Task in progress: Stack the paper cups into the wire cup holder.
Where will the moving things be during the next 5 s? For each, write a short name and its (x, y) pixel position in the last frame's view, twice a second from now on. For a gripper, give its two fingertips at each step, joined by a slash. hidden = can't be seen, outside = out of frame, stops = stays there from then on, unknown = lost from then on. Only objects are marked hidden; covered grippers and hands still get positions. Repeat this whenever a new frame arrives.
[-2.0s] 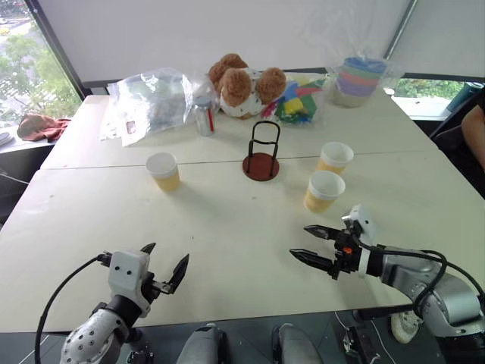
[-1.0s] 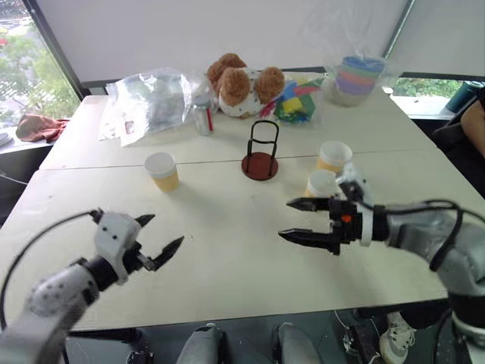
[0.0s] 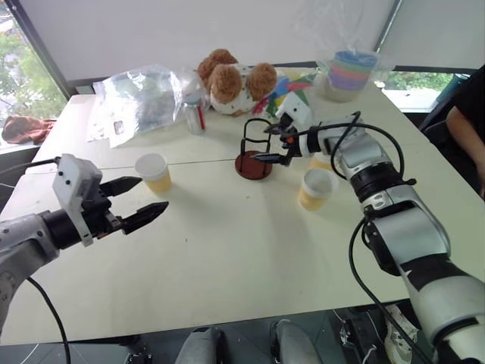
wire cup holder with round wooden base: (255, 154) (252, 154) (244, 157) (234, 173) (232, 198) (232, 214) stops
yellow and white paper cup: (317, 189) (314, 188) (313, 188) (314, 188) hidden (315, 188) (317, 189) (315, 188) (293, 177) (272, 167) (253, 167)
left gripper: (142, 179)/(169, 202) (144, 176)/(171, 200) (142, 175)/(169, 199) (143, 182)/(168, 207) (154, 196)/(175, 222) (163, 199)/(180, 231) (173, 192)/(185, 230) (171, 192)/(184, 229) (168, 195)/(182, 230) (164, 198)/(179, 231) (162, 199)/(178, 232)
right gripper: (263, 132)/(250, 156) (261, 141)/(255, 154) (255, 145)/(256, 151) (251, 155)/(248, 166) (245, 177)/(238, 199) (256, 187)/(249, 212) (311, 166)/(310, 193) (305, 173)/(304, 198) (291, 168)/(289, 189) (276, 163)/(273, 180) (260, 161)/(260, 178)

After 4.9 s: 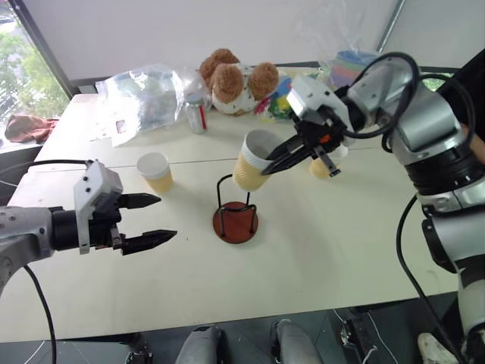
yellow and white paper cup: (256, 160) (240, 193) (233, 207) (232, 207) (230, 207) (227, 207) (232, 206) stops
yellow and white paper cup: (328, 159) (327, 158) (325, 157) (322, 157) (320, 156) (305, 138) (258, 151) (243, 167) (239, 180) (235, 196) (236, 200)
yellow and white paper cup: (156, 172) (155, 172) (153, 173) (151, 174) (150, 175) (146, 175) (152, 172) (153, 171) stops
left gripper: (161, 199)/(177, 231) (164, 199)/(180, 232) (176, 184)/(191, 221) (184, 174)/(196, 213) (183, 174)/(195, 211) (167, 179)/(181, 212) (161, 187)/(175, 221) (162, 187)/(177, 221) (164, 185)/(179, 219) (162, 181)/(178, 215) (117, 160)/(134, 194)
right gripper: (264, 159)/(261, 174) (241, 168)/(255, 195) (278, 145)/(284, 172) (314, 133)/(308, 155) (317, 148)/(312, 161) (308, 138)/(304, 146) (274, 148)/(270, 160) (260, 164)/(257, 177) (253, 177)/(252, 189) (239, 162)/(255, 190) (254, 144)/(263, 178)

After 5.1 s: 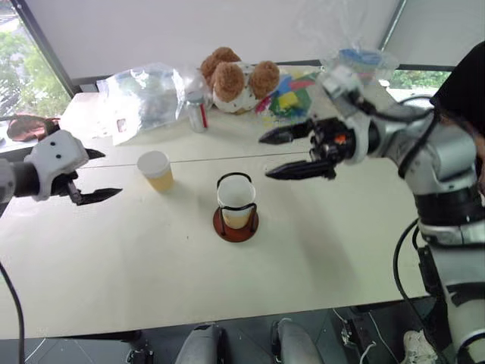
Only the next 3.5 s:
yellow and white paper cup: (156, 171) (154, 171) (154, 171) (165, 147) (199, 140) (231, 168) (239, 187) (236, 196)
left gripper: (105, 155)/(123, 190) (138, 148)/(145, 179) (151, 167)/(157, 185) (166, 152)/(170, 158) (195, 143)/(200, 153) (221, 164)/(228, 184) (246, 165)/(224, 201) (211, 97)/(214, 135)
right gripper: (258, 141)/(265, 174) (271, 152)/(269, 182) (284, 148)/(279, 179) (307, 161)/(300, 190) (321, 172)/(311, 200) (321, 177)/(309, 206) (321, 178)/(308, 206) (327, 174)/(311, 195)

